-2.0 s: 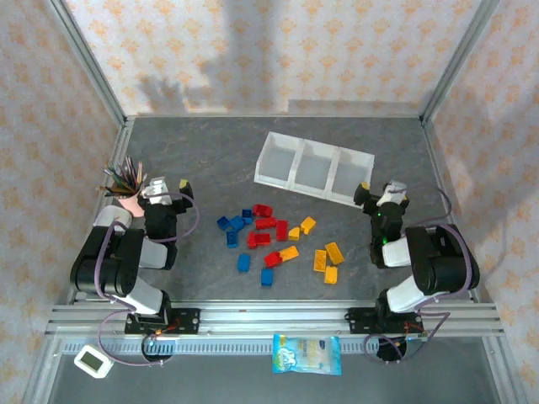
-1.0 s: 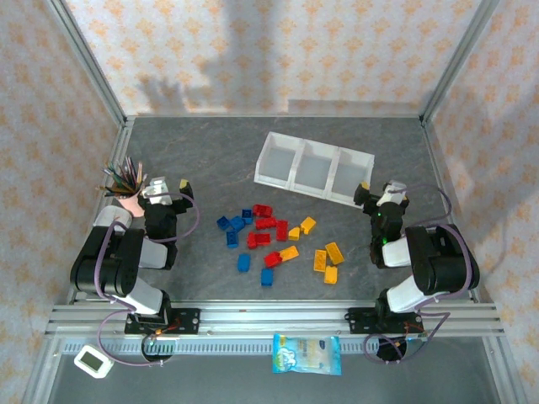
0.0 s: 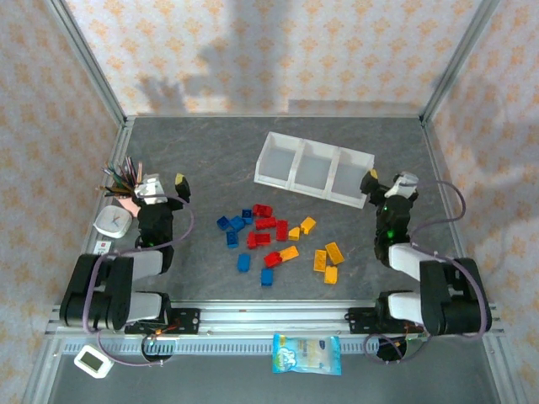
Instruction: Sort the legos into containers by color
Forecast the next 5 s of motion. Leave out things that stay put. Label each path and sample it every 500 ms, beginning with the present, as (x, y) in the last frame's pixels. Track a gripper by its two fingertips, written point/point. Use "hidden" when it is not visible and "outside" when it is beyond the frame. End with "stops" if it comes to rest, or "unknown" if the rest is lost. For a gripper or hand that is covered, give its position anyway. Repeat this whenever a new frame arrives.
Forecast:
small yellow brick: (308, 225) (308, 225) (308, 225) (308, 225) (307, 225) (304, 224) (302, 222) hidden hidden (286, 160) (286, 160)
robot's left gripper: (146, 182)/(177, 175) (141, 187)/(162, 172) (184, 199)/(203, 188) (222, 208)/(244, 203) (232, 211)/(254, 207) (231, 211)/(254, 208) (229, 206)/(253, 203) (216, 188)/(242, 182) (214, 187)/(239, 180) (221, 191)/(247, 187) (224, 207)/(249, 205)
robot's right gripper: (375, 172)/(403, 183) (374, 171)/(395, 190) (329, 192)/(353, 206) (302, 210)/(324, 221) (301, 217)/(317, 226) (302, 217)/(311, 222) (299, 201)/(306, 204) (278, 156)/(286, 157) (276, 150)/(291, 152) (282, 170)/(303, 172) (288, 223)/(311, 225)

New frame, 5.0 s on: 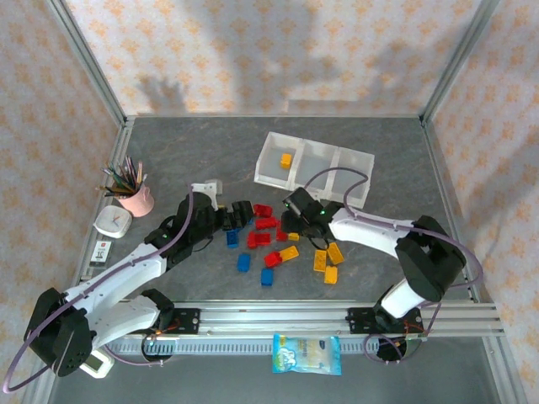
yellow sloped brick: (294, 234) hidden hidden hidden hidden hidden hidden (276, 169) stops
robot's left gripper: (224, 207)/(249, 205) (226, 211)/(251, 208) (229, 214)/(254, 211) (229, 214)/(254, 211) (228, 213)/(253, 210) (212, 198)/(238, 191) (214, 190)/(238, 182) (216, 190)/(240, 184) (222, 209)/(247, 206) stops
robot's right gripper: (288, 224)/(311, 226) (289, 230)/(307, 232) (294, 233)/(310, 234) (295, 234)/(307, 235) (293, 220)/(301, 220) (271, 170)/(280, 171) (271, 153)/(286, 153) (280, 174)/(300, 175) (284, 231)/(304, 235) (283, 247)/(301, 255) (282, 246)/(296, 253)

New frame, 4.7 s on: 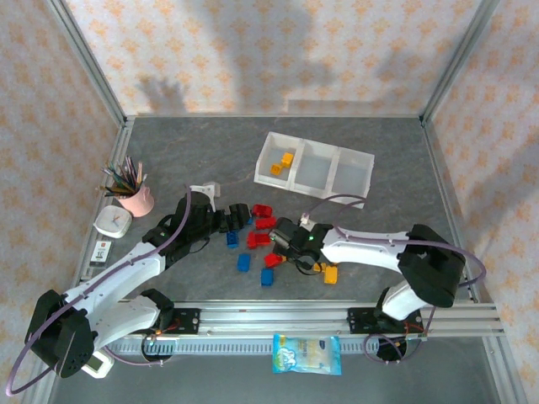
long yellow brick: (289, 253) (286, 254) (283, 255) (286, 257) (288, 241) (284, 200) (276, 164) (276, 158) stops
robot's left gripper: (221, 213)/(246, 209) (219, 213)/(245, 210) (218, 213)/(244, 209) (215, 211)/(241, 208) (215, 212)/(241, 208) (216, 199)/(242, 196) (216, 197)/(243, 192) (216, 193)/(243, 188) (234, 205)/(259, 203) (249, 223)/(273, 221) (249, 222)/(274, 220)
robot's right gripper: (282, 248)/(299, 256) (280, 239)/(293, 245) (279, 245)/(296, 251) (284, 250)/(296, 252) (287, 244)/(296, 246) (279, 185)/(288, 187) (273, 151)/(281, 153) (272, 148)/(287, 150) (302, 187)/(322, 190) (322, 237)/(345, 244) (319, 245)/(342, 255)

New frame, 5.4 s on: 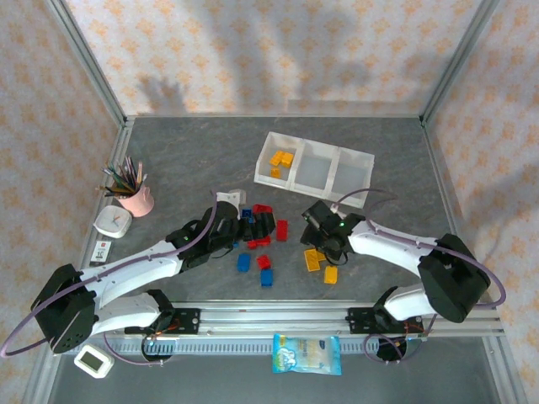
long yellow brick: (321, 251) (321, 251) (322, 246) (306, 211) (283, 168) (272, 161) stops
robot's left gripper: (247, 220)/(272, 217) (247, 220)/(272, 217) (247, 221)/(272, 218) (239, 211)/(264, 207) (220, 195)/(245, 188) (218, 194)/(244, 187) (224, 196)/(249, 190) (241, 213)/(266, 209) (240, 223)/(264, 219) stops
robot's right gripper: (309, 239)/(328, 248) (312, 243)/(331, 249) (320, 242)/(330, 245) (309, 202)/(320, 204) (277, 150)/(286, 152) (273, 146)/(287, 148) (285, 163)/(303, 164) (295, 219)/(316, 218) (297, 247)/(318, 245) (300, 255)/(315, 253) (303, 255)/(312, 254)

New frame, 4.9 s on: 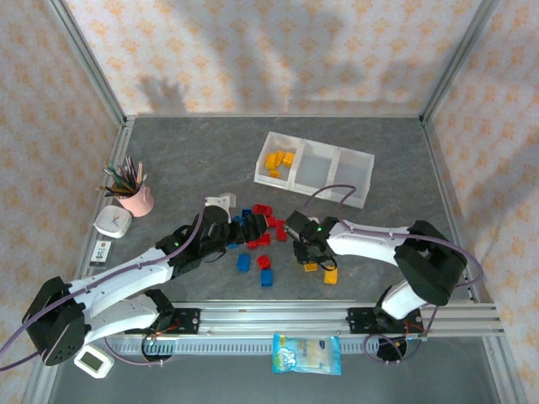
long yellow brick: (309, 261) (290, 215) (277, 163) (280, 162) (280, 162) (280, 162) (280, 162) (280, 162) (280, 162) hidden (280, 162)
small yellow brick: (331, 274) (331, 274) (331, 274) (331, 274) (331, 274) (331, 274) (328, 273) (325, 272) (312, 249) hidden (275, 158)
robot's left gripper: (240, 224)/(264, 219) (231, 214)/(256, 209) (219, 198)/(244, 190) (219, 196)/(244, 188) (227, 199)/(252, 193) (242, 220)/(266, 217) (247, 225)/(271, 223) (247, 225)/(271, 223) (240, 220)/(265, 216) (222, 203)/(248, 197) (220, 199)/(246, 192)
robot's right gripper: (304, 256)/(312, 255) (285, 207)/(294, 207) (278, 156)/(286, 156) (275, 151)/(288, 151) (291, 168)/(310, 170) (318, 234)/(342, 238) (323, 261)/(346, 267) (321, 267)/(333, 270) (309, 241)/(318, 243) (284, 175)/(293, 176) (274, 150)/(284, 150)

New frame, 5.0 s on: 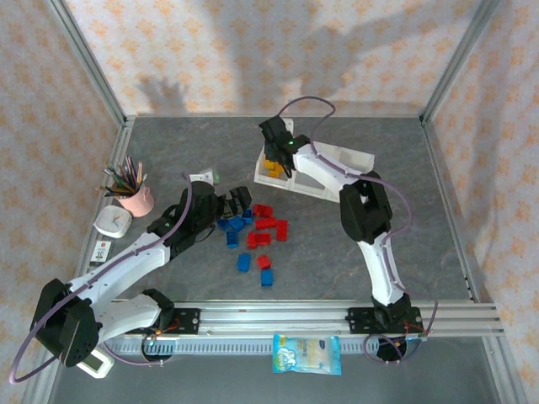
small yellow brick: (275, 158) (281, 174) stops
long red brick: (281, 231) (281, 231) (281, 231) hidden hidden hidden (291, 226) (299, 198) (311, 163) stops
robot's left gripper: (220, 199)/(246, 192) (221, 198)/(247, 191) (219, 197)/(245, 191) (223, 213)/(248, 209) (221, 219)/(247, 214) (221, 219)/(246, 214) (222, 220)/(247, 215) (231, 207)/(257, 203) (243, 195)/(269, 192) (244, 192)/(270, 189) (237, 187)/(263, 184)
robot's right gripper: (274, 150)/(284, 150) (272, 151)/(286, 152) (272, 171)/(290, 171) (278, 224)/(299, 223) (273, 230)/(293, 230) (279, 229)/(292, 229) (284, 229)/(292, 229) (302, 187)/(310, 189) (313, 160)/(320, 162) (309, 155)/(320, 158) (303, 162)/(318, 165)

